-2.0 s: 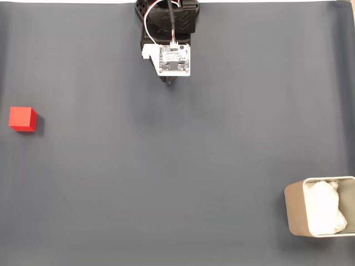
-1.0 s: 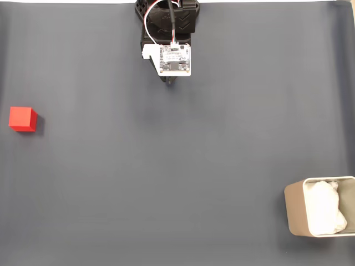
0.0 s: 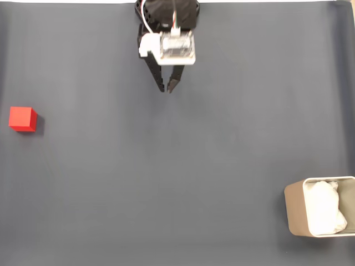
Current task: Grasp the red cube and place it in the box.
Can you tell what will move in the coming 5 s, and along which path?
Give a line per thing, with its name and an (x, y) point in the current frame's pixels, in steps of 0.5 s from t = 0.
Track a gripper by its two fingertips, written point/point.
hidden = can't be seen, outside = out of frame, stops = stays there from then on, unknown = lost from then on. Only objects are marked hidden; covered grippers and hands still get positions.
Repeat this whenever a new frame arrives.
black robot gripper: (163, 91)/(169, 93) (156, 87)/(164, 89) (134, 84)/(141, 88) (94, 80)/(100, 85) (55, 85)/(60, 93) (32, 92)/(44, 108) (9, 99)/(28, 123) (2, 107)/(30, 138) (0, 113)/(31, 145) stops

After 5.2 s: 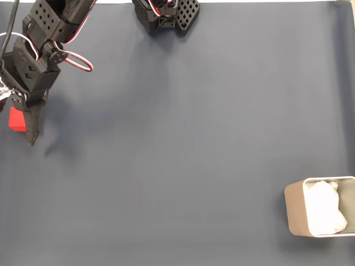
red cube: (23, 119) (24, 120) (24, 120) (25, 122) (29, 130) (32, 138) (35, 144) (35, 145) stops
black robot gripper: (0, 112)/(31, 146) (13, 109)/(47, 141) (18, 109)/(53, 139) (22, 111)/(56, 144) (25, 118)/(59, 153) (26, 127)/(61, 160) (30, 133)/(66, 164) (28, 136)/(64, 169) (26, 139)/(59, 173) (26, 140)/(41, 160) (28, 141)/(44, 161)

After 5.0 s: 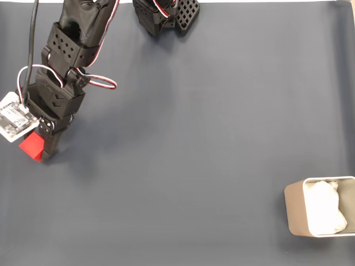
red cube: (34, 146) (42, 156) (95, 178) (189, 182) (271, 175) (322, 173) (334, 189) (337, 194) (338, 197) (339, 200) (330, 205)
black robot gripper: (28, 141)/(44, 161) (35, 151)/(53, 171) (83, 178)/(110, 191) (174, 189)/(207, 187) (256, 186)/(288, 172) (309, 187)/(336, 166) (321, 202)/(348, 182) (325, 208)/(351, 188) (326, 210)/(352, 190) (328, 213)/(353, 193) (332, 214)/(354, 190)

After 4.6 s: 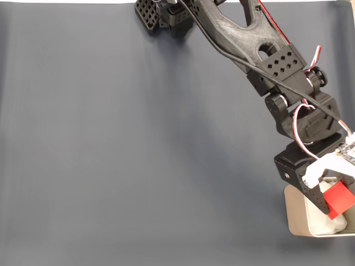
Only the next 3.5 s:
red cube: (339, 200) (328, 207) (319, 212) stops
black robot gripper: (328, 213)/(353, 193) (333, 215)/(354, 190) (335, 216)/(354, 187) (328, 216)/(354, 188) (321, 216)/(354, 190) (280, 189)/(310, 170) (217, 145)/(234, 137) (166, 110)/(173, 111)

